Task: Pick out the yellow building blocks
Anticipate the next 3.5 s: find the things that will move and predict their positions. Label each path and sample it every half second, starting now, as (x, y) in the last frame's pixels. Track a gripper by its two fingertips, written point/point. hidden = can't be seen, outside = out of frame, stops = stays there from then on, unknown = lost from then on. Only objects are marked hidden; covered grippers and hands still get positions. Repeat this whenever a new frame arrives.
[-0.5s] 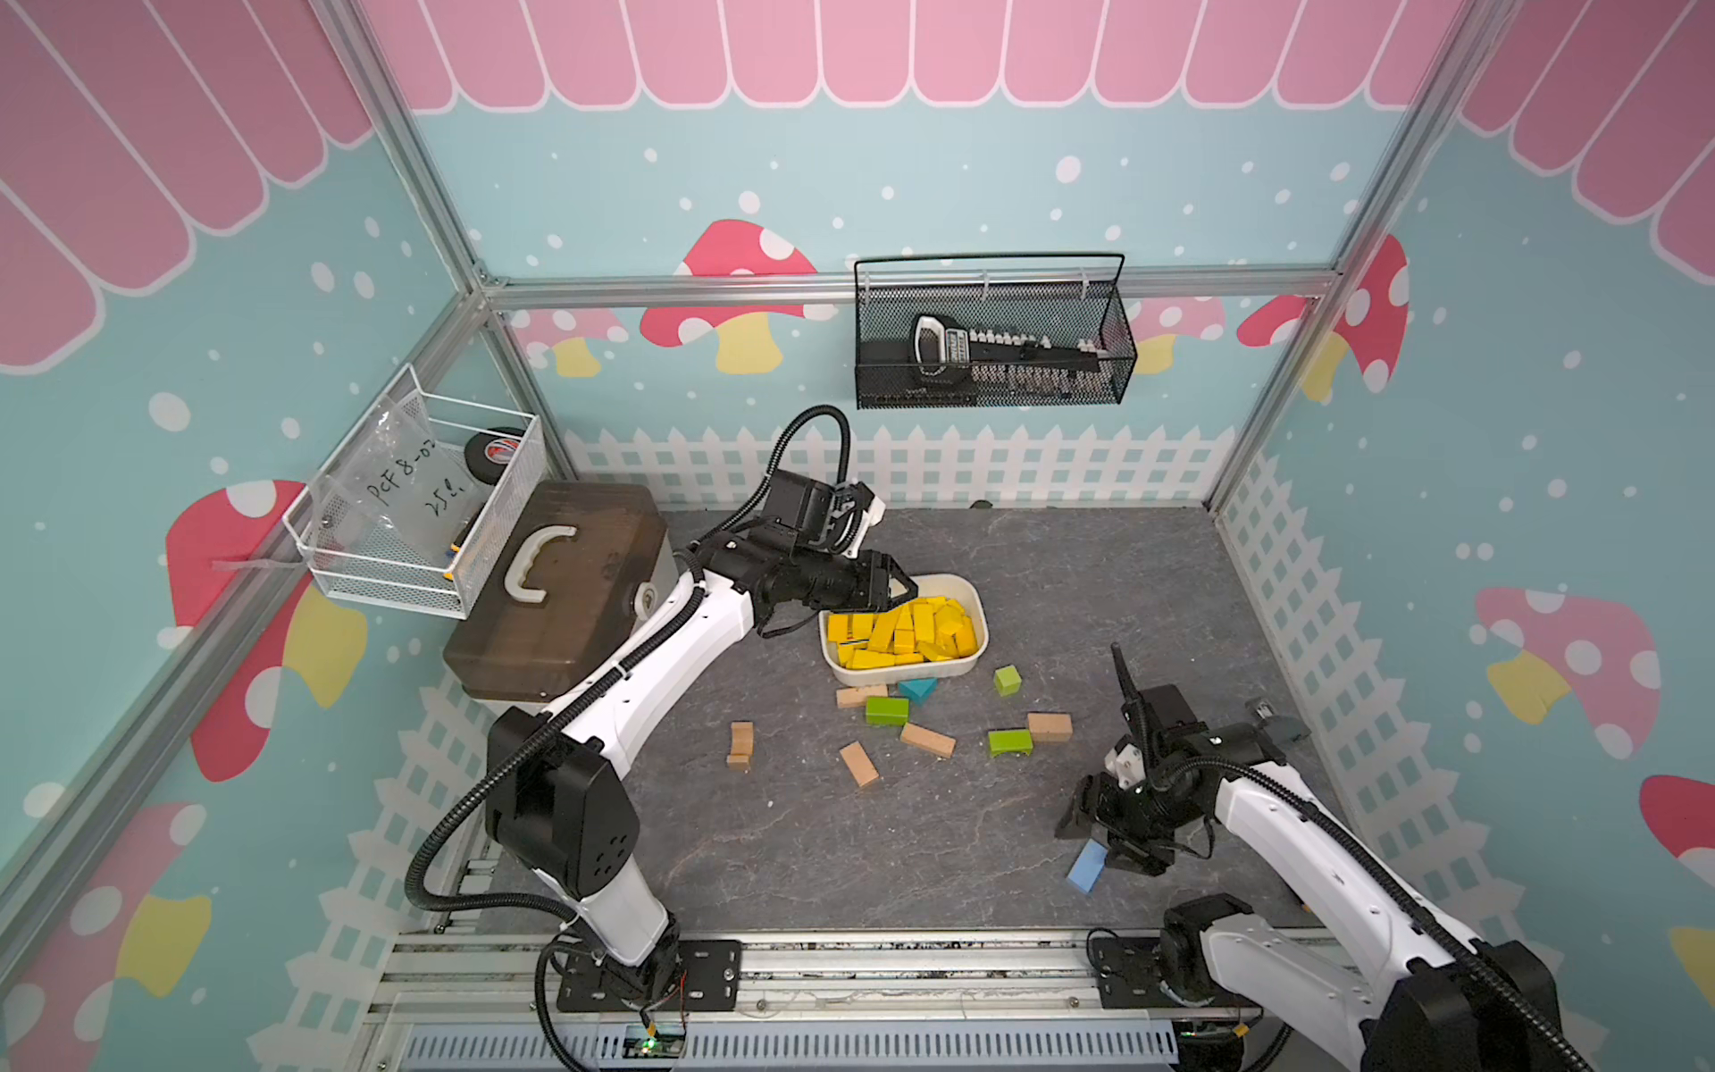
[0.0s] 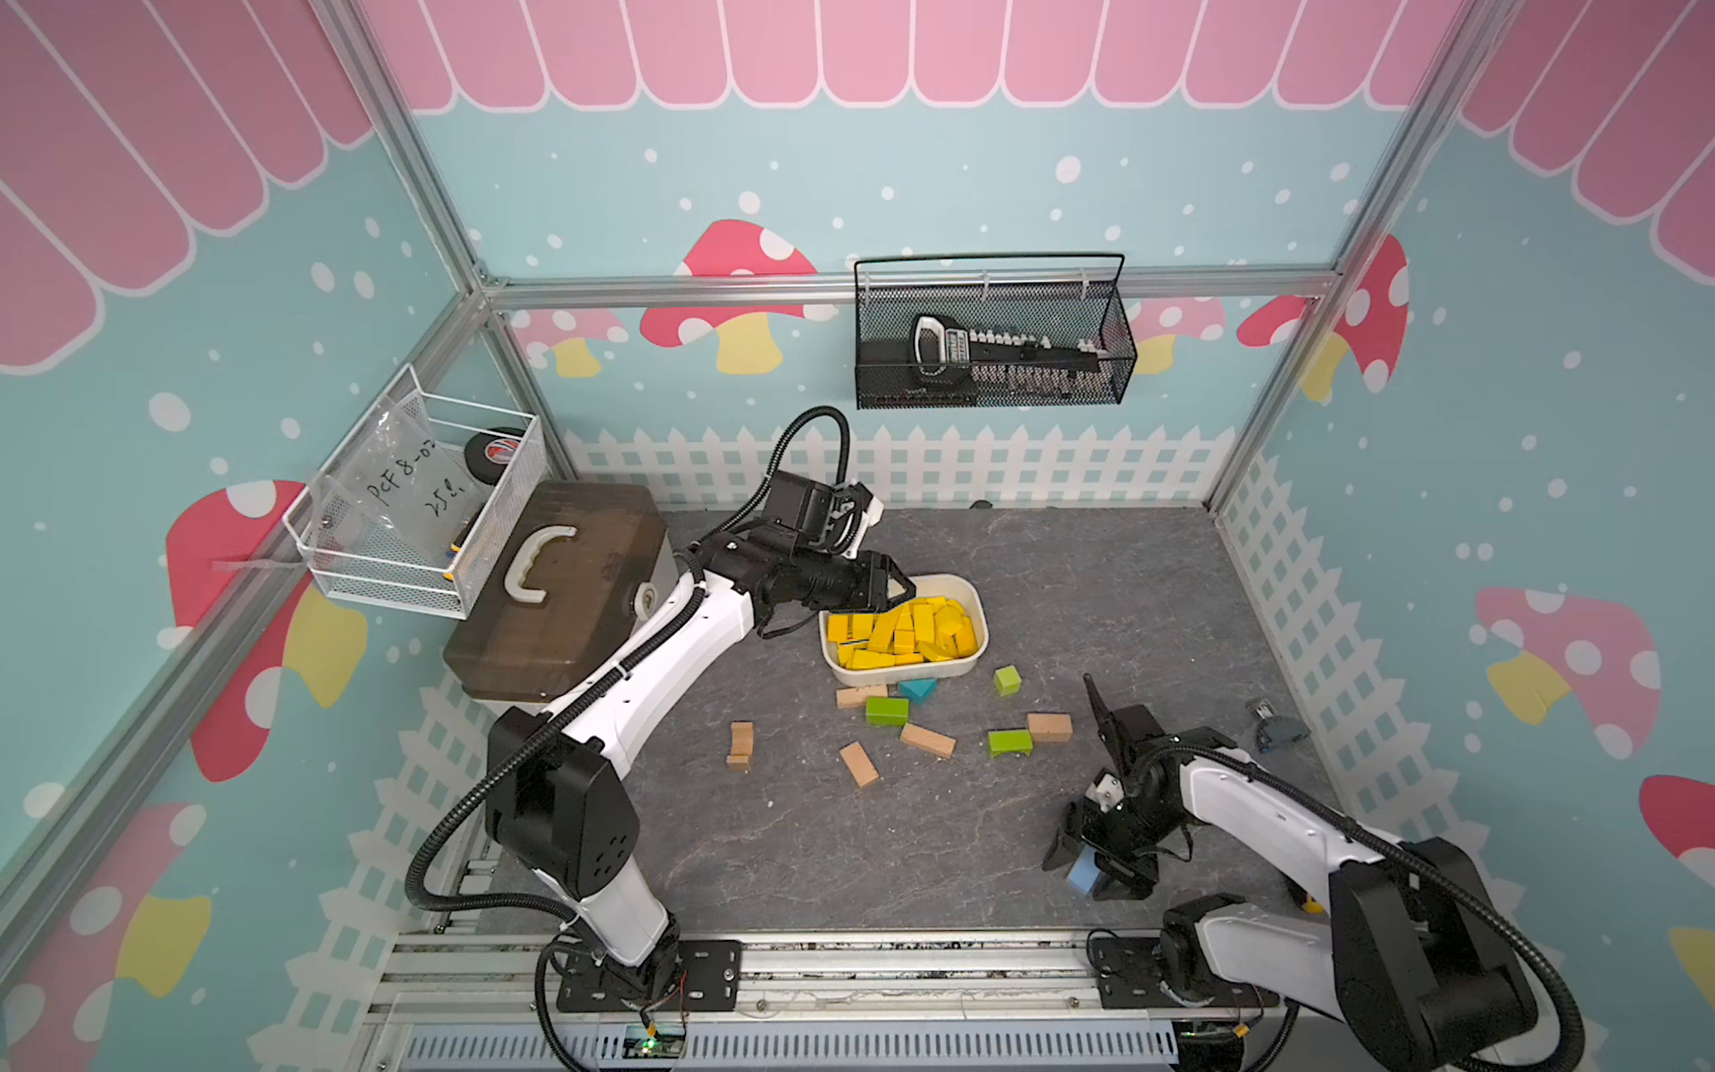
blue rectangular block: (1088, 866) (1058, 822) (1027, 778) stops
robot's left gripper: (888, 593)/(914, 592) (850, 593)/(894, 595) (720, 560)/(788, 546) (712, 638)/(778, 650) (688, 622)/(758, 633) (679, 635)/(746, 639) stops
robot's right gripper: (1045, 866)/(1091, 894) (980, 723)/(1024, 727) (1071, 650)/(1147, 640) (1109, 686)/(1183, 683) (1107, 679)/(1177, 679) (1108, 653)/(1179, 655) stops

